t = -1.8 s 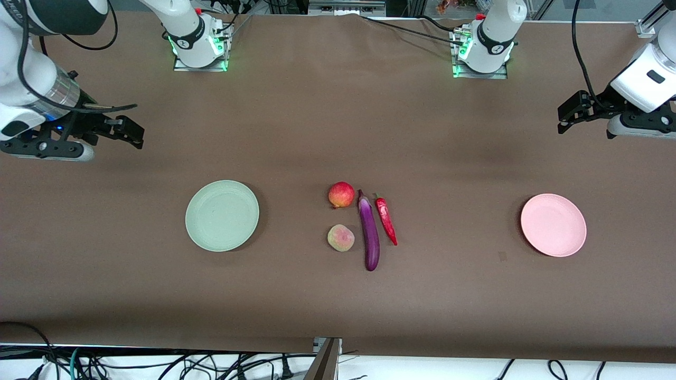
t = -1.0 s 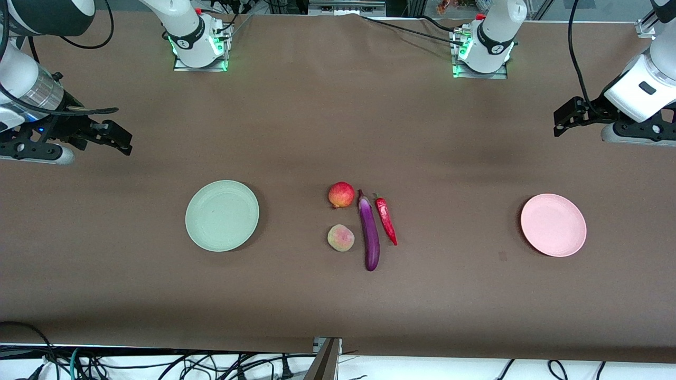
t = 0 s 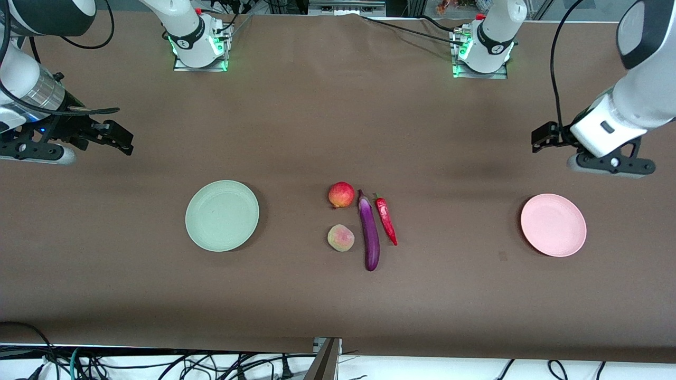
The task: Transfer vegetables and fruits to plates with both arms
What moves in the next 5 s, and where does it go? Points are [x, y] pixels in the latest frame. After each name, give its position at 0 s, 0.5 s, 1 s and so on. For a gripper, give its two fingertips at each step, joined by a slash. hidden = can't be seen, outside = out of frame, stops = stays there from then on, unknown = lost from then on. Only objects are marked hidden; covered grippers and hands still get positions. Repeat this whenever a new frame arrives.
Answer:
red chili pepper: [387, 220] [387, 220] [387, 220] [387, 220] [387, 220] [387, 220] [389, 218] [391, 216] [393, 214] [452, 196] [530, 201]
robot's left gripper: [535, 148]/[576, 153] [499, 176]/[535, 175] [431, 212]/[461, 212] [392, 222]/[420, 221] [379, 218]/[405, 213] [383, 219]/[396, 216] [381, 222]/[394, 220] [382, 222]/[393, 219] [386, 217]/[393, 215] [448, 197]/[456, 195] [528, 201]/[536, 204]
robot's right gripper: [88, 148]/[129, 152] [89, 148]/[129, 152] [89, 148]/[130, 152] [90, 148]/[130, 152] [90, 148]/[130, 152] [90, 148]/[130, 152] [89, 148]/[130, 152] [89, 148]/[130, 152] [90, 149]/[131, 153] [88, 153]/[129, 157] [109, 162]/[148, 165]

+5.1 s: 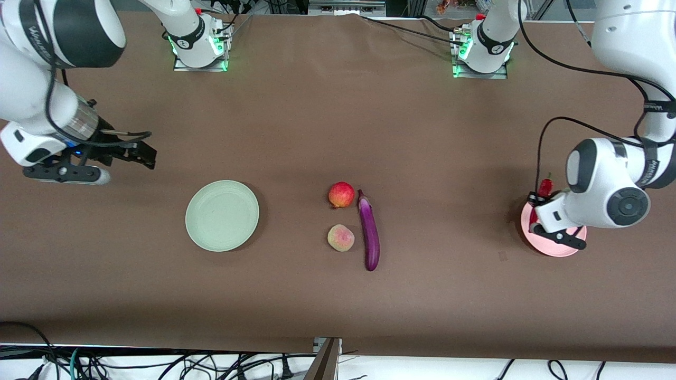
red chili pepper: [540, 202] [539, 219] [540, 215] [540, 215] [540, 215] [540, 215] hidden hidden [540, 215] stops
purple eggplant: [370, 231] [370, 231] [370, 231] [370, 231] [370, 231] [370, 231] [370, 231] [370, 231] [370, 231] [375, 230] [399, 227]
red pomegranate: [341, 195] [341, 195] [341, 195] [341, 195] [339, 196] [336, 198] [307, 199] [245, 207] [207, 217] stops
robot's left gripper: [534, 204]/[542, 206] [536, 214]/[550, 223] [532, 212]/[557, 229] [531, 212]/[557, 228] [529, 212]/[554, 228] [525, 214]/[550, 230] [493, 221]/[518, 235] [434, 221]/[456, 227] [386, 234]/[409, 234] [365, 236]/[383, 235] [371, 240]/[381, 239]
robot's right gripper: [115, 163]/[154, 166] [194, 170]/[229, 170] [278, 190]/[309, 195] [324, 188]/[352, 196] [326, 190]/[353, 198] [329, 194]/[350, 200] [301, 196]/[325, 202] [218, 210]/[244, 209] [192, 221]/[216, 219] [191, 219]/[219, 218] [220, 207]/[249, 211]

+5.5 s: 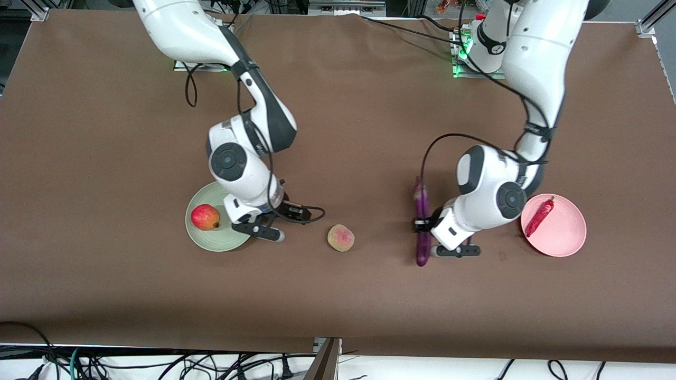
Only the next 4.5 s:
purple eggplant: [422, 224] [480, 220] [538, 216] [572, 215] stops
pale pink peach: [340, 237] [340, 237] [340, 237] [321, 235] [274, 230] [226, 224] [231, 220] stops
robot's left gripper: [412, 229]/[422, 229] [464, 218]/[474, 220] [543, 212]/[554, 216] [577, 216]/[589, 222] [560, 218]/[582, 230] [560, 215]/[589, 231] [588, 191]/[625, 209] [574, 161]/[616, 174] [578, 139]/[623, 140] [573, 133]/[617, 136]
robot's right gripper: [276, 215]/[303, 221] [315, 233]/[340, 239] [326, 236]/[350, 241] [329, 237]/[351, 242] [290, 240]/[314, 244] [213, 228]/[237, 225] [222, 223]/[245, 221] [211, 223]/[239, 222] [152, 191]/[187, 190] [108, 137]/[147, 135]

